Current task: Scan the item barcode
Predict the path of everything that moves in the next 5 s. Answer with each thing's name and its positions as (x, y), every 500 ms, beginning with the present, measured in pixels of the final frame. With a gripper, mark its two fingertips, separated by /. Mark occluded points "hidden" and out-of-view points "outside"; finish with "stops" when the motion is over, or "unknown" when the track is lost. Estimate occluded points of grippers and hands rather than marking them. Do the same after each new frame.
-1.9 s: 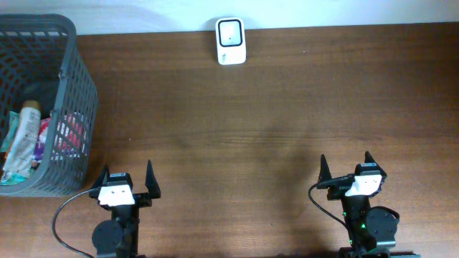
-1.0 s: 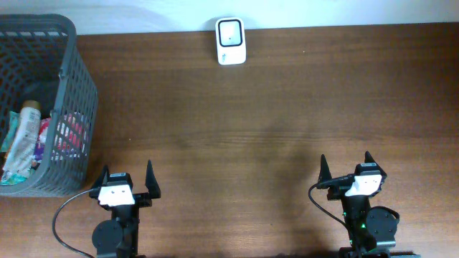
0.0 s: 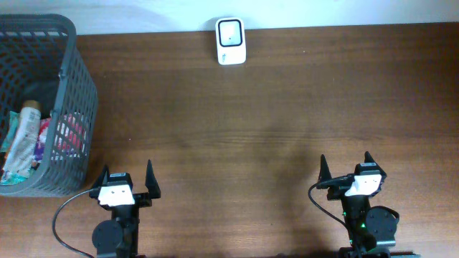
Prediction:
white tube with gold cap: (23, 141) (23, 141) (23, 141) (23, 141) (23, 141) (23, 141) (23, 141) (25, 141) (27, 140) (29, 136) (5, 83)
red and purple packet: (58, 137) (58, 137) (58, 137) (58, 137) (58, 137) (58, 137) (58, 137) (58, 136) (58, 134) (57, 130) (43, 104)
robot's left gripper: (109, 166)/(148, 162) (109, 166)/(148, 162) (108, 151)/(156, 160) (106, 132)/(158, 153) (53, 73)/(118, 83) outside/(22, 26) outside/(5, 94) outside/(27, 119) (14, 139)/(43, 133) (32, 135)/(32, 135) outside

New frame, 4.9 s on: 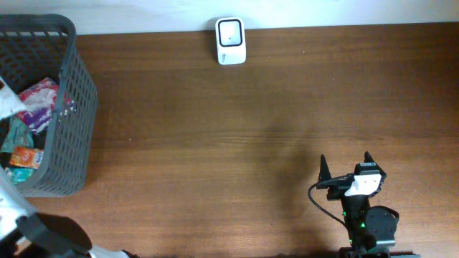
white tube with gold cap: (1, 93) (21, 45) (114, 41) (208, 81) (241, 107) (243, 110) stops
robot's left gripper: outside outside (109, 12)/(109, 12) (223, 74)/(224, 74) (242, 115)/(242, 115) (242, 104)/(255, 104) (191, 50)/(216, 48) (7, 51)/(50, 25) outside/(24, 88) (23, 125)/(54, 103) (30, 135)/(54, 114)

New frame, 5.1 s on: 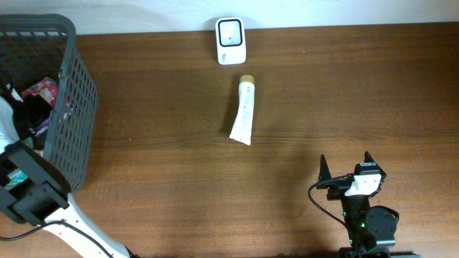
red and purple packet: (44, 106) (43, 105) (6, 26) (142, 8) (260, 58) (286, 99) (286, 105) stops
robot's left gripper: (34, 133)/(54, 114) (48, 124)/(48, 124) outside (122, 17)/(122, 17) (261, 76)/(261, 76) (275, 111)/(283, 110) (259, 69)/(286, 70) (142, 39)/(180, 29) (76, 40)/(116, 20) (9, 68)/(48, 42) outside/(19, 81)

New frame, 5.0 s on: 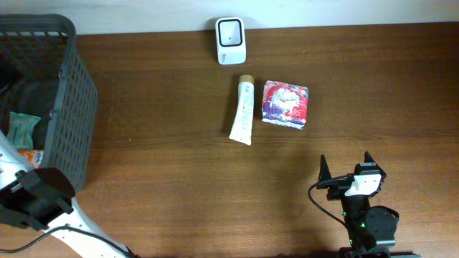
white tube with gold cap: (244, 110) (244, 110) (244, 110) (244, 110) (244, 110) (244, 110) (249, 111) (254, 111) stops
small orange tissue pack: (27, 158) (27, 158) (27, 158) (27, 157) (35, 110) (120, 35) (181, 65) (223, 102) (238, 115) stops
robot's left gripper: outside/(19, 81) (22, 164)/(53, 144) (20, 162)/(41, 140) (32, 162)/(42, 152) (21, 100)/(21, 100) (118, 25)/(118, 25) (206, 74)/(206, 74) (235, 111)/(237, 112) (234, 107)/(249, 113) (156, 40)/(197, 42) outside/(31, 46)

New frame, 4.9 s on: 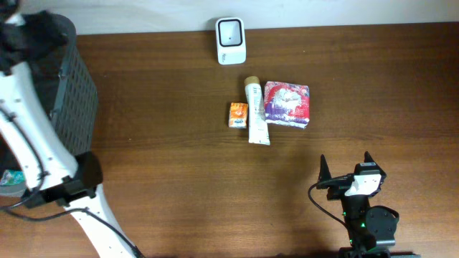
small teal tissue pack: (16, 178) (16, 178) (16, 178) (16, 178) (8, 144) (50, 80) (162, 55) (217, 97) (219, 109) stops
robot's left gripper: (24, 57)/(65, 35) (6, 136)/(36, 109) (9, 184)/(29, 161) (20, 179)/(33, 165) (32, 179)/(32, 179) (3, 62)/(3, 62) (178, 52)/(178, 52) (220, 102)/(221, 102) (194, 71)/(226, 71) (47, 41)/(93, 21) outside/(35, 56)

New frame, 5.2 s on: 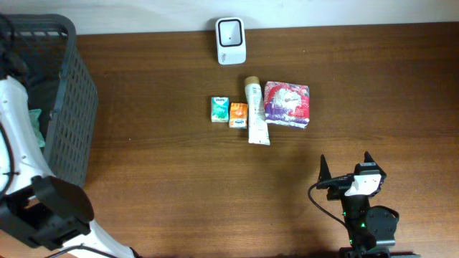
mint green wipes pouch: (28, 130) (28, 130) (29, 129) (25, 123) (32, 86) (148, 36) (198, 108) (205, 117) stops
robot's left gripper: outside/(27, 77) (9, 110)/(40, 104) (19, 137)/(47, 131) (37, 131)/(39, 131) outside (163, 44)/(163, 44) (198, 106)/(199, 106) (186, 110)/(209, 107) (139, 92)/(177, 82) stops
robot's right gripper: (323, 156)/(361, 153) (323, 156)/(361, 153) (323, 156)/(361, 153) (323, 156)/(361, 153) (323, 156)/(361, 153) (323, 156)/(361, 153) (323, 156)/(361, 153) (323, 156)/(361, 153) (323, 156)/(361, 153) (323, 156)/(361, 153) (325, 163)/(356, 143)

